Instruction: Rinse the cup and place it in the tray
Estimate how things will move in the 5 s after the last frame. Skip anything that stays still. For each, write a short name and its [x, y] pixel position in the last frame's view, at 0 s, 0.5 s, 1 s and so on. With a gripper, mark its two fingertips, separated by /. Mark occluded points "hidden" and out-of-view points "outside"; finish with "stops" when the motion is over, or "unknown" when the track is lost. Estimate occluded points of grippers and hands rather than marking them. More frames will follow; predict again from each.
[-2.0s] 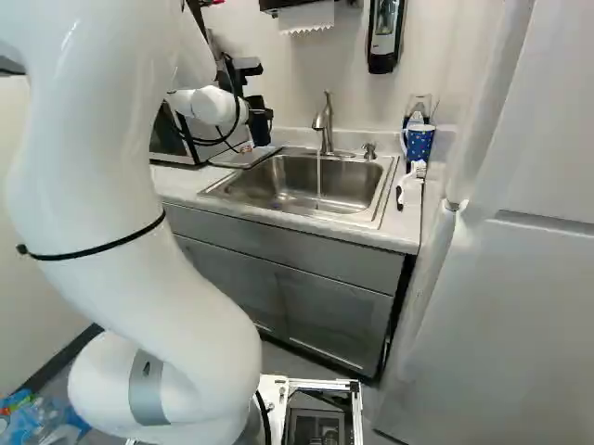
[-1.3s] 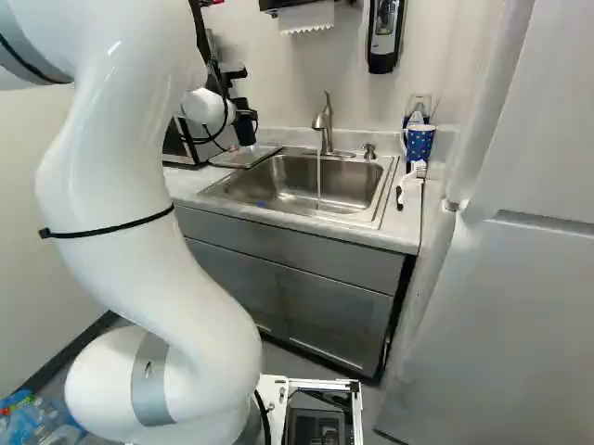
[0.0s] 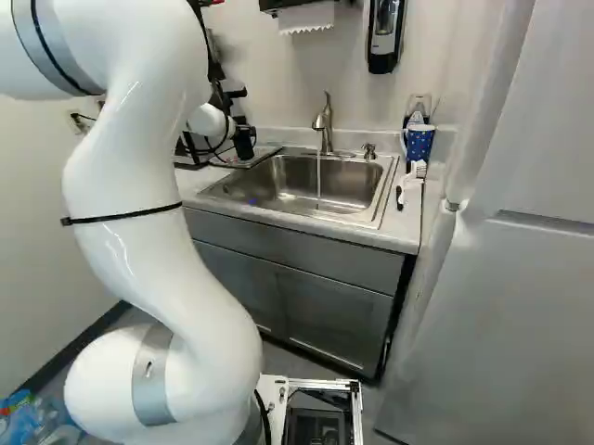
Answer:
black robot gripper: [231, 130]/[254, 132] [232, 134]/[256, 136] [226, 133]/[263, 135] [223, 125]/[261, 128] [222, 116]/[260, 118] [222, 106]/[260, 107] [230, 97]/[269, 98] [242, 93]/[281, 95] [254, 93]/[294, 95] [267, 92]/[307, 93] [275, 86]/[314, 88]

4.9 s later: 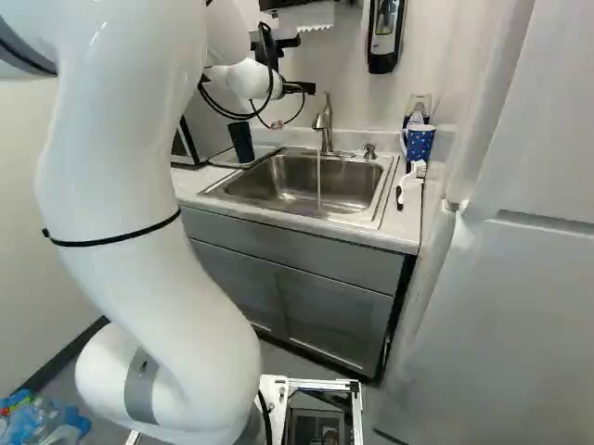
black robot gripper: [275, 87]/[315, 89] [275, 80]/[314, 82] [279, 77]/[317, 79] [286, 71]/[323, 73] [291, 71]/[328, 74] [293, 72]/[329, 75] [292, 76]/[329, 79] [290, 81]/[328, 83] [289, 86]/[327, 87] stops

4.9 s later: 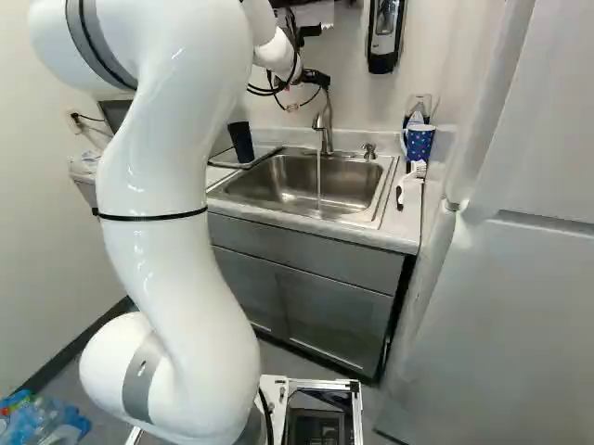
black robot gripper: [289, 87]/[327, 89] [288, 88]/[327, 89] [287, 89]/[326, 90] [286, 91]/[325, 92] [285, 93]/[324, 94] [284, 93]/[323, 94] [281, 91]/[321, 92] [270, 89]/[310, 90] [258, 98]/[300, 100] [250, 114]/[295, 116] [248, 131]/[296, 135]

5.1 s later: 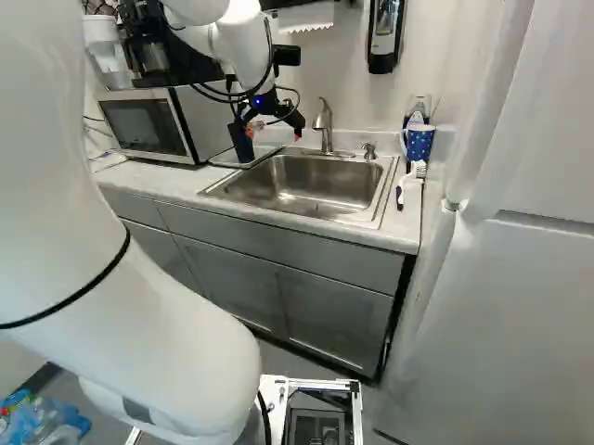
dark blue plastic cup: [241, 142] [241, 142] [241, 142] [242, 142] [243, 141] [245, 140] [252, 138] [259, 135] [263, 132] [255, 131] [252, 130]
metal faucet handle: [326, 105] [326, 105] [326, 105] [326, 104] [326, 104] [327, 104] [331, 103] [335, 101] [337, 99] [325, 100] [319, 100]
black robot gripper: [249, 134]/[297, 139] [259, 141]/[308, 146] [269, 144]/[318, 150] stops

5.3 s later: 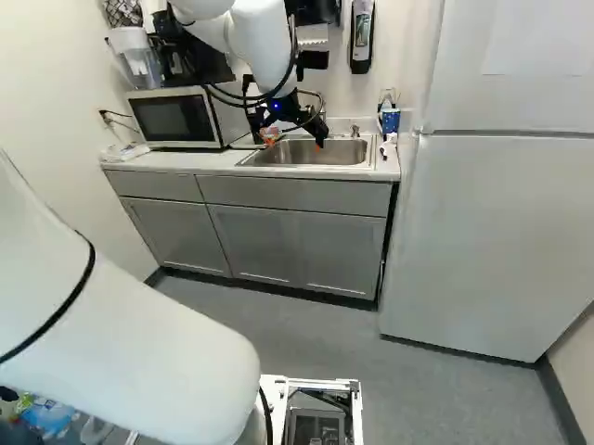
dark blue plastic cup: [257, 129] [263, 127] [269, 125] stops
black robot gripper: [269, 144]/[318, 150] [269, 144]/[318, 150] [269, 144]/[318, 150] [270, 145]/[319, 151] [270, 148]/[319, 154] [272, 153]/[320, 159] [274, 163]/[321, 169] [274, 175]/[320, 179] [270, 185]/[315, 190] [264, 196]/[309, 201] [258, 203]/[303, 209]

